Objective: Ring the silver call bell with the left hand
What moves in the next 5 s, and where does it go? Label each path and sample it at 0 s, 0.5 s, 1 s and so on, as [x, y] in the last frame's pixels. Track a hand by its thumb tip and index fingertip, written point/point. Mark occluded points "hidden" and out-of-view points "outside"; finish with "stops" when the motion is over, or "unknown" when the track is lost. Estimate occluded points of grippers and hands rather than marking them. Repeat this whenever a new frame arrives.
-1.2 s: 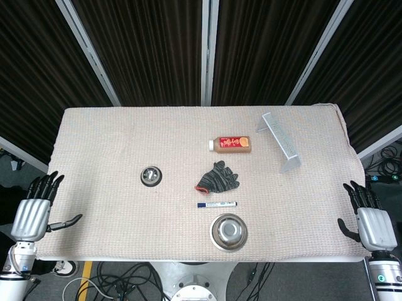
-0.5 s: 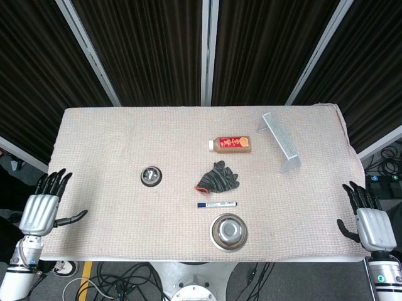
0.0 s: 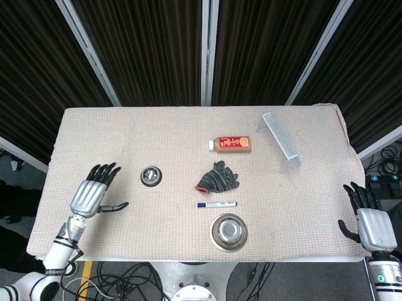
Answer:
left robot hand: [128, 203]/[120, 168] [151, 197]/[147, 165] [160, 194]/[156, 163] [161, 195]/[157, 166] [161, 197]/[157, 167] [161, 196]/[157, 166] [161, 196]/[157, 166] [161, 196]/[157, 166] [163, 193]/[158, 161] [161, 193]/[156, 162] [136, 192]/[126, 157]
right robot hand: [340, 221]/[344, 186] [345, 220]/[351, 186] [348, 221]/[354, 186] [347, 221]/[354, 186] [347, 221]/[354, 186] [347, 220]/[354, 186] [347, 220]/[354, 186] [347, 220]/[354, 186] [347, 220]/[354, 186] [348, 220]/[355, 186] [347, 216]/[354, 181]

